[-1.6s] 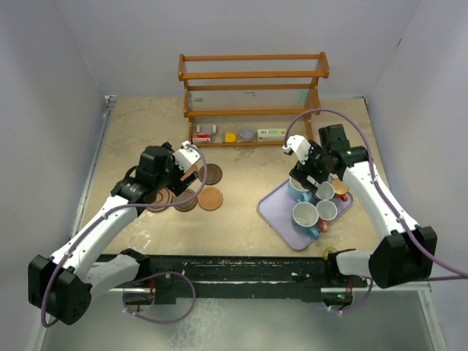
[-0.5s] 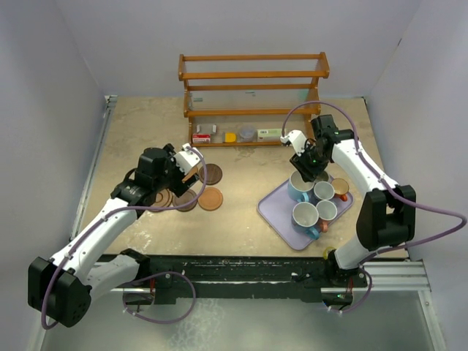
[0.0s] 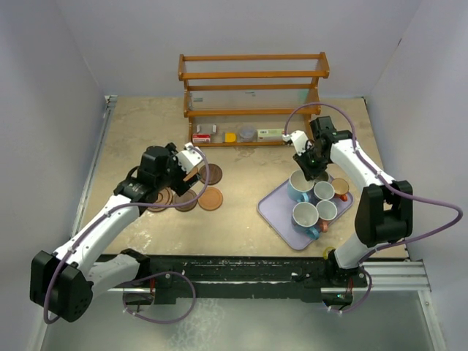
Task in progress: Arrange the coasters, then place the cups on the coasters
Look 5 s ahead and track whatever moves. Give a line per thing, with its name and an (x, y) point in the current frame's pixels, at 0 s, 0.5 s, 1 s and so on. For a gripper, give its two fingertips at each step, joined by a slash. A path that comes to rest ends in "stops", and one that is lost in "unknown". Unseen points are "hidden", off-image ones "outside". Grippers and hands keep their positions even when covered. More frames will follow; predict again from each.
large light blue mug: (299, 186) (289, 171) (278, 156) (257, 141) (250, 139) (250, 138) (247, 139) (245, 140) (243, 142) (238, 141) (222, 137)
robot's left gripper: (173, 160)/(190, 179) (174, 142)/(194, 163) (179, 133)/(199, 153) (200, 122)/(221, 137) (217, 124)/(239, 133) (227, 129)/(245, 134) (231, 130)/(246, 134) (234, 132)/(243, 134) (235, 137)/(237, 137) (229, 137)/(231, 138) (214, 132)/(216, 133)
robot's right gripper: (307, 179)/(309, 177) (308, 170)/(309, 169) (291, 148)/(292, 147) (268, 134)/(270, 133) (262, 132)/(264, 132) (262, 133)/(263, 133) (259, 135)/(260, 134) (256, 134)/(258, 134) (250, 135)/(252, 135) (242, 136)/(247, 135) (230, 135)/(248, 130)

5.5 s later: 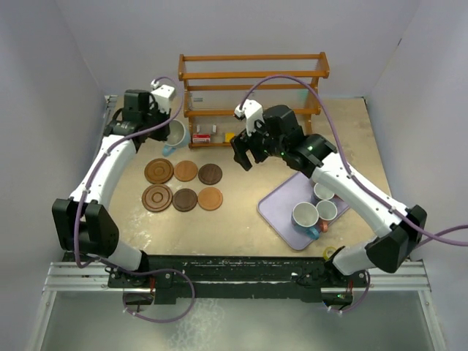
large light blue mug: (175, 136) (160, 156) (153, 161) stops
large blue patterned mug: (305, 219) (305, 219) (305, 219) (305, 219) (305, 219) (305, 219) (305, 219) (305, 219) (305, 219) (304, 218) (295, 209)
robot's left gripper: (169, 131)/(170, 131) (155, 149)/(157, 150) (150, 154)/(152, 155) (151, 157)/(152, 158) (151, 157)/(152, 158) (150, 155)/(153, 158) (146, 149)/(152, 155) (137, 136)/(150, 147) (139, 140)/(154, 150) (142, 142)/(158, 153) (148, 143)/(166, 153)
robot's right gripper: (236, 157)/(253, 141) (275, 166)/(295, 149) (288, 178)/(308, 160) (289, 179)/(308, 162) (289, 179)/(308, 162) (288, 180)/(307, 163) (290, 185)/(308, 166) (303, 200)/(314, 178) (306, 208)/(310, 195) (306, 209)/(308, 205) (300, 199)/(301, 198)

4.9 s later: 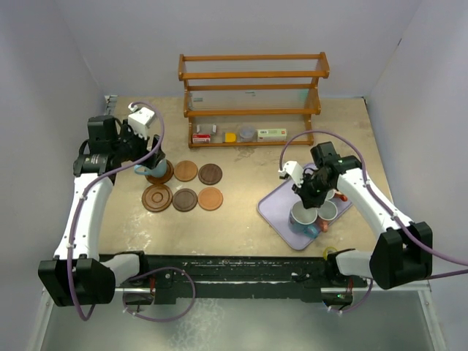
large blue patterned mug: (303, 218) (275, 183) (255, 156) (249, 140) (250, 133) (250, 133) (248, 133) (245, 135) (242, 136) (236, 137) (231, 136)
robot's left gripper: (147, 144)/(165, 154) (148, 139)/(167, 150) (165, 122)/(184, 133) (202, 119)/(222, 131) (220, 124)/(240, 131) (226, 122)/(245, 128) (232, 123)/(245, 126) (239, 128)/(242, 129) (236, 131)/(238, 132) (230, 131)/(232, 131) (227, 128)/(229, 128)
robot's right gripper: (304, 206)/(304, 205) (282, 172)/(282, 171) (261, 148)/(261, 148) (261, 133)/(262, 133) (266, 126)/(266, 126) (264, 131)/(265, 131) (261, 128)/(262, 128) (258, 130)/(259, 130) (252, 133)/(253, 133) (241, 134)/(249, 133) (231, 135)/(247, 132)

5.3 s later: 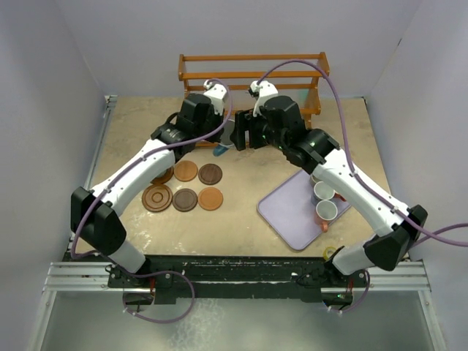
large blue patterned mug: (228, 136) (197, 153) (166, 174) (150, 184) (149, 189) stops
robot's left gripper: (221, 128)/(223, 129) (183, 132)/(185, 133) (161, 168)/(162, 169) (145, 176)/(146, 177) (146, 181)/(147, 182) (147, 182)/(148, 183) (147, 182)/(148, 183) (147, 182)/(148, 183) (146, 184)/(149, 186) (141, 179)/(148, 184) (134, 164)/(146, 173)
robot's right gripper: (232, 136)/(252, 130) (253, 147)/(276, 132) (270, 174)/(288, 153) (281, 180)/(300, 160) (282, 181)/(300, 161) (282, 182)/(299, 162) (282, 182)/(300, 162) (283, 182)/(300, 162) (282, 182)/(299, 162) (283, 184)/(300, 165) (296, 188)/(315, 170)

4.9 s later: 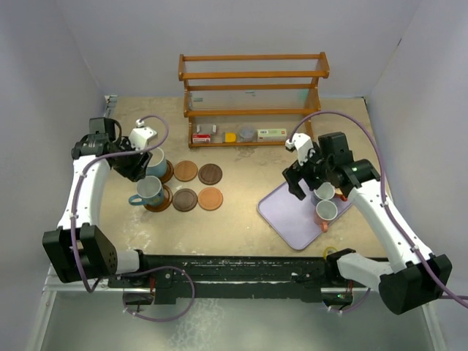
small blue-grey mug: (322, 194) (322, 194) (322, 194) (322, 194) (319, 193) (312, 192) (297, 185) (284, 168) (266, 150) (261, 147) (258, 145)
robot's left gripper: (135, 168)/(146, 176) (136, 157)/(152, 168) (152, 152)/(167, 164) (155, 151)/(171, 164) (155, 152)/(171, 165) (156, 153)/(171, 165) (158, 151)/(173, 163) (180, 134)/(195, 146) (216, 129)/(232, 139) (239, 131)/(256, 137) (244, 137)/(257, 141)
robot's right gripper: (290, 189)/(308, 171) (316, 184)/(337, 169) (326, 184)/(336, 175) (325, 188)/(329, 185) (325, 187)/(325, 186) (317, 185)/(318, 184) (304, 181)/(305, 181) (292, 163)/(293, 163) (274, 144)/(275, 144) (269, 143)/(270, 143) (267, 142)/(268, 142)

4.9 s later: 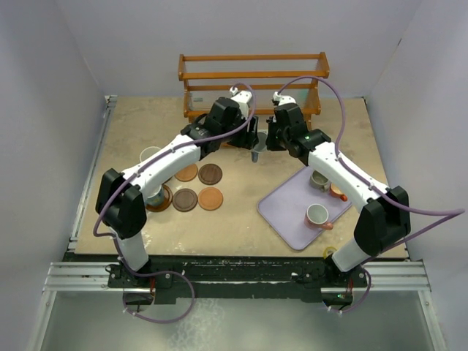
small blue-grey mug: (259, 145) (257, 144) (254, 145) (238, 143) (221, 140) (203, 145) (187, 155) (183, 162) stops
robot's left gripper: (243, 136)/(258, 141) (246, 138)/(255, 140) (248, 143)/(249, 143) (243, 144)/(245, 144) (232, 138)/(233, 138) (198, 140)/(199, 141) (183, 146)/(185, 147) (180, 155)/(182, 156) stops
robot's right gripper: (268, 142)/(269, 141) (265, 142)/(266, 141) (260, 141)/(261, 141) (255, 143)/(257, 143) (248, 141)/(256, 139) (259, 160)/(274, 149) (279, 168)/(298, 154) (281, 174)/(299, 158) (281, 176)/(298, 160) stops

